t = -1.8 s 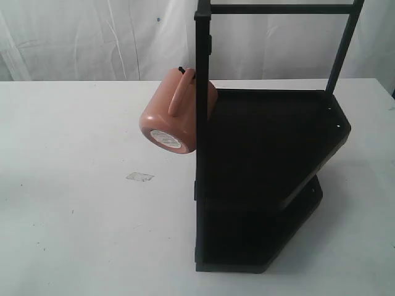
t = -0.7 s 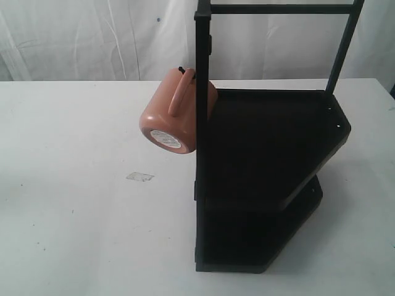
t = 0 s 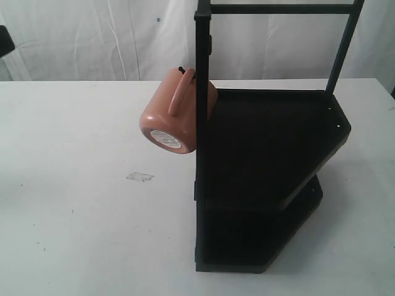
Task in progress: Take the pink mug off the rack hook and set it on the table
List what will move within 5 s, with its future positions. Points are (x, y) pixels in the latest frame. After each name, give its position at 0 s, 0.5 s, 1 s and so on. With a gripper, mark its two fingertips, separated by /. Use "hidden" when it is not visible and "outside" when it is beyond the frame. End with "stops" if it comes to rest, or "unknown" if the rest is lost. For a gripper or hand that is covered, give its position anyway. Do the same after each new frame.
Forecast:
pink mug: (178, 111) (178, 111) (178, 111) (178, 111) (180, 111) (182, 111) (185, 109) (189, 107) (189, 102) (183, 96) (183, 79)
robot's left gripper: (5, 39)/(7, 38) outside outside (120, 61)/(145, 78) (173, 85)/(203, 114) (163, 79)/(194, 105) (167, 71)/(200, 95) (166, 76)/(196, 99) (179, 85)/(189, 93) (170, 75)/(181, 84) (171, 64)/(183, 72)

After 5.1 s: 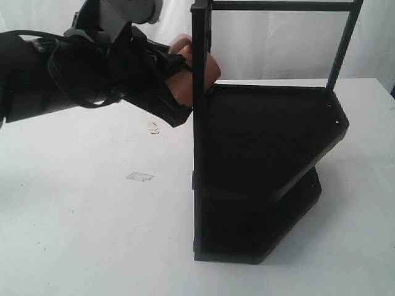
pink mug: (183, 75) (153, 71) (118, 105) (100, 130) (97, 132) (94, 133) (91, 137) (89, 142) (86, 147) (86, 147) (86, 151)
robot's left gripper: (171, 55)/(182, 63) (137, 43)/(149, 51) (105, 90)/(118, 94) (73, 108)/(85, 110) (82, 117)/(93, 119) (89, 121)/(99, 122) (71, 152)/(82, 153) (75, 155)/(86, 156) (72, 162)/(83, 163) (73, 163)/(83, 163) (71, 177)/(90, 178)

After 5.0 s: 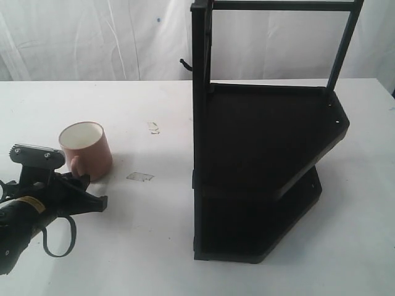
robot's left gripper: (71, 177)/(90, 178) (71, 171)/(99, 173) (66, 160)/(102, 162) (62, 162)/(99, 163) (59, 154)/(96, 156) (47, 142)/(75, 144) outside outside outside outside outside

